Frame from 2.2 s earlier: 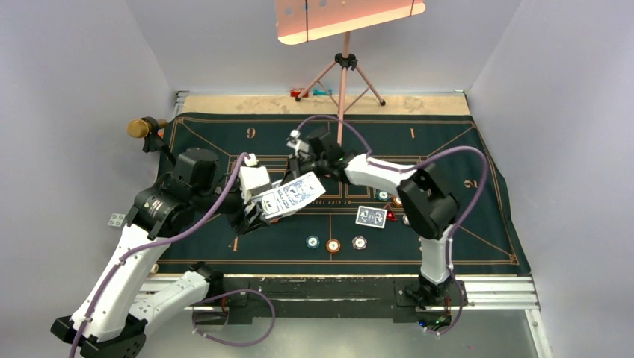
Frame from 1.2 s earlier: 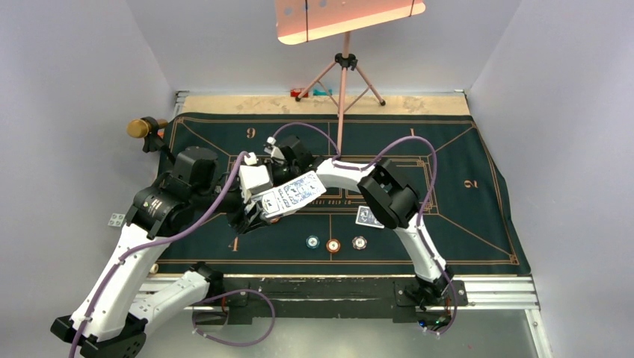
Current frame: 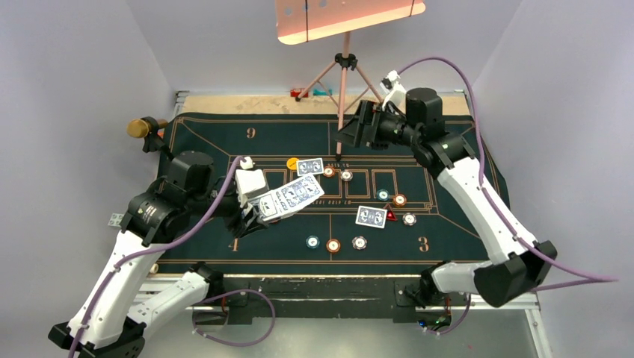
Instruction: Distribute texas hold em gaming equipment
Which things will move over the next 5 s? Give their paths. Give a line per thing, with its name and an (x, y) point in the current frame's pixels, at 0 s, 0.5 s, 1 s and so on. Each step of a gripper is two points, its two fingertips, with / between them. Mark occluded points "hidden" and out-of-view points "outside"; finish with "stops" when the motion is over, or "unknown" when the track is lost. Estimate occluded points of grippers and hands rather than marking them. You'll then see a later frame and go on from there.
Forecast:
blue-backed playing card: (302, 191) (302, 193) (302, 193) (301, 192) (301, 192) (302, 190) (306, 186) (307, 185) (303, 174) (319, 140) (317, 154)
right gripper: (334, 136)/(341, 139) (301, 179)/(310, 180) (294, 190)/(302, 192) (296, 191)/(303, 193) (300, 192)/(304, 193) (303, 187)/(307, 188) (309, 183)/(312, 184) (312, 179)/(315, 180) (309, 167)/(312, 168) (326, 134)/(328, 136) (322, 149)/(324, 151)

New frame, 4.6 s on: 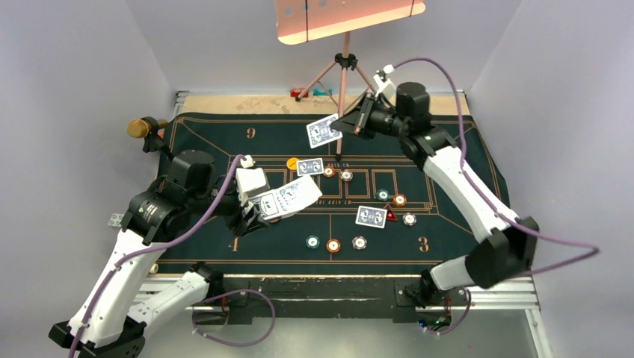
blue-backed playing card: (324, 131) (314, 156) (308, 156) stops
right gripper: (331, 125)/(333, 127) (319, 151)/(321, 154) (311, 150)/(317, 155) (310, 147)/(322, 154) (313, 142)/(329, 150) (310, 152)/(323, 158) (297, 180)/(308, 183) (292, 188)/(300, 191) (297, 187)/(302, 189) (301, 187)/(305, 188) (308, 179)/(311, 181)

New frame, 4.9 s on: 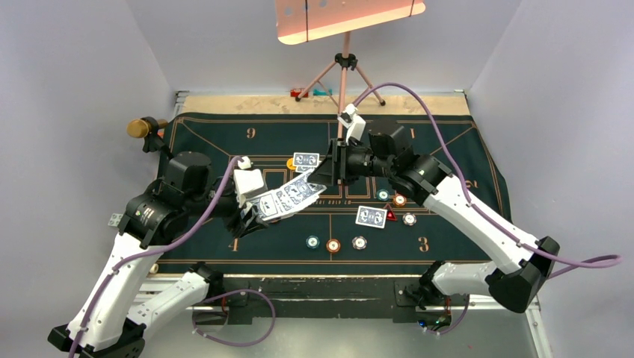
blue-backed playing card: (303, 188) (302, 189) (300, 189) (308, 183) (322, 172) (342, 162) (361, 183) (375, 199) (375, 213) stops
right gripper: (307, 179)/(310, 181) (312, 178)/(315, 179) (309, 174)/(312, 175) (318, 166)/(321, 167) (334, 157)/(337, 159) (356, 149)/(358, 151) (374, 173)/(376, 175) (386, 191)/(388, 193) (389, 209)/(392, 211) (395, 202)/(406, 211) (340, 170)/(354, 176)

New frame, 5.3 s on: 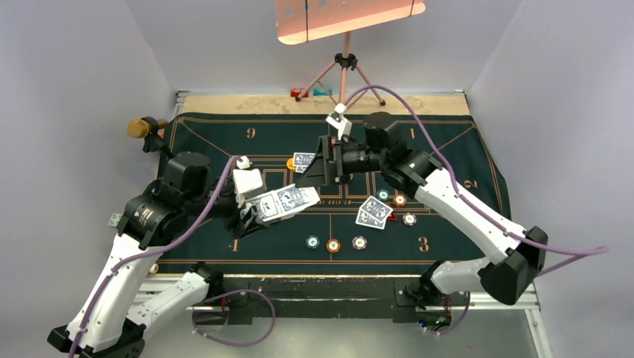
right gripper: (294, 184)/(305, 184) (288, 192)/(297, 193) (291, 198)/(297, 198) (294, 193)/(300, 193) (286, 194)/(294, 194) (277, 198)/(285, 198) (273, 197)/(280, 198) (274, 195)/(279, 197) (274, 197)/(280, 198) (274, 198)/(280, 199) (279, 198)/(285, 199)

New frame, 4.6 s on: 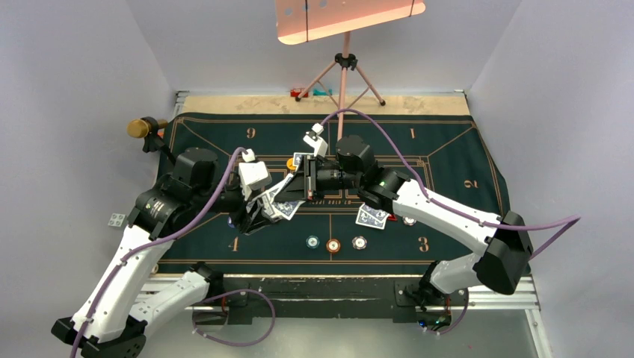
blue-backed playing card with black pips: (288, 202) (293, 198) (298, 196) (307, 196) (310, 197) (317, 202) (320, 201) (313, 189) (312, 188) (312, 187) (313, 183)
right gripper: (274, 199)/(280, 200) (281, 198)/(287, 199) (289, 196)/(294, 197) (297, 194)/(302, 195) (299, 195)/(304, 196) (301, 197)/(306, 198) (304, 196)/(309, 197) (299, 183)/(304, 184) (299, 182)/(304, 183) (302, 181)/(306, 182) (304, 174)/(308, 176)

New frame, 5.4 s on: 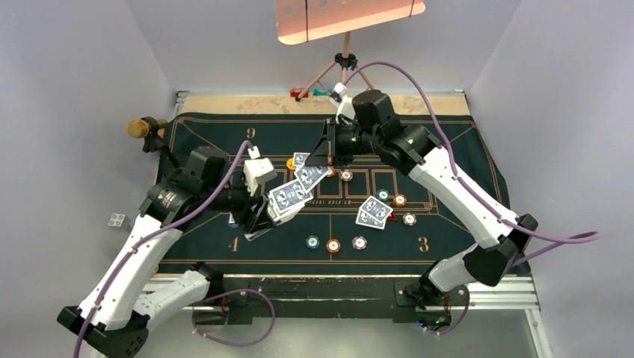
deck of blue-backed playing cards: (286, 201) (283, 206) (278, 218) (277, 223) (277, 223) (277, 222) (277, 222) (278, 220) (278, 216) stops
blue-backed playing card with black pips: (312, 174) (339, 146) hidden hidden hidden hidden (311, 192) (311, 192) (311, 192) hidden hidden
left gripper: (267, 200)/(275, 223) (265, 205)/(271, 227) (256, 218)/(262, 241) (253, 222)/(260, 246) (254, 222)/(261, 246) (254, 221)/(261, 245) (254, 221)/(261, 245) (255, 219)/(262, 243) (257, 214)/(263, 238) stops
right gripper: (305, 163)/(309, 165) (334, 135)/(338, 138) (306, 167)/(310, 170) (287, 195)/(292, 197) (283, 200)/(289, 202) (285, 194)/(294, 197) (306, 164)/(317, 165) (303, 163)/(316, 165) (285, 191)/(298, 191) (275, 207)/(285, 206) (278, 207)/(286, 206)

